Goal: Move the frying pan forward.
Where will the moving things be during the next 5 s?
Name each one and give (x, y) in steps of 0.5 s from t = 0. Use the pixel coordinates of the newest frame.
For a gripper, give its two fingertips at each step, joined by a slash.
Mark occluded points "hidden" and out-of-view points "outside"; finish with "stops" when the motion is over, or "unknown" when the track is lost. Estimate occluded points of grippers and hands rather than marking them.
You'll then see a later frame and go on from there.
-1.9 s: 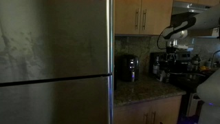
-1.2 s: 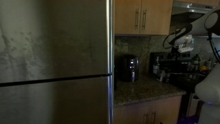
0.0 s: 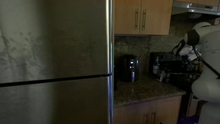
gripper: (189, 64)/(183, 68) (190, 65)/(185, 69) (198, 68)/(193, 72) (198, 70)/(193, 73) (200, 69)/(194, 72) (198, 70)/(193, 72) (197, 72)/(192, 74) (195, 75)/(191, 77) (193, 76)/(192, 77) (188, 76)/(188, 76) (189, 78)/(188, 78)

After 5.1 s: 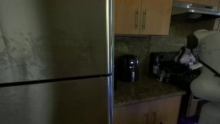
black frying pan: (187, 76) (187, 76) (188, 76) (189, 76) (189, 76) (190, 77) (194, 76) (195, 76) (194, 75) (189, 74) (188, 74)
gripper: (189, 78)/(189, 79) (196, 82)/(195, 82) (202, 80)/(201, 80) (205, 80)/(204, 80) (199, 81)/(199, 82) (213, 85)/(212, 85) (218, 86)/(218, 86) (219, 85)/(219, 85) (215, 80)/(215, 80) (207, 80)/(207, 80) (196, 73)/(196, 73)

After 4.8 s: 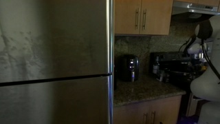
black frying pan: (187, 74) (191, 75) (193, 75) (193, 75) (193, 75) (193, 75) (193, 75) (193, 75) (194, 75) (192, 75) (189, 76)
gripper: (196, 75)/(196, 75) (201, 75)/(200, 75) (207, 77)/(206, 77) (208, 73)/(205, 75) (215, 74)/(205, 77) (217, 77)/(207, 80) (212, 81)/(204, 82) (212, 82)/(205, 83) (211, 85)/(209, 85) (205, 83)/(204, 83) (201, 84)/(200, 85)

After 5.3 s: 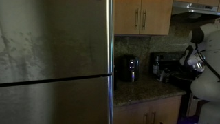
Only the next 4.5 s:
black frying pan: (188, 76) (191, 77) (193, 77) (194, 76) (193, 76) (192, 76) (192, 76) (190, 76) stops
gripper: (205, 86)/(205, 86) (211, 87)/(210, 88) (210, 88)/(210, 88) (206, 84)/(206, 85) (203, 84)/(203, 84) (199, 84)/(198, 84) (198, 84)/(198, 84) (196, 84)/(195, 84) (199, 84)/(199, 84) (204, 80)/(198, 83)

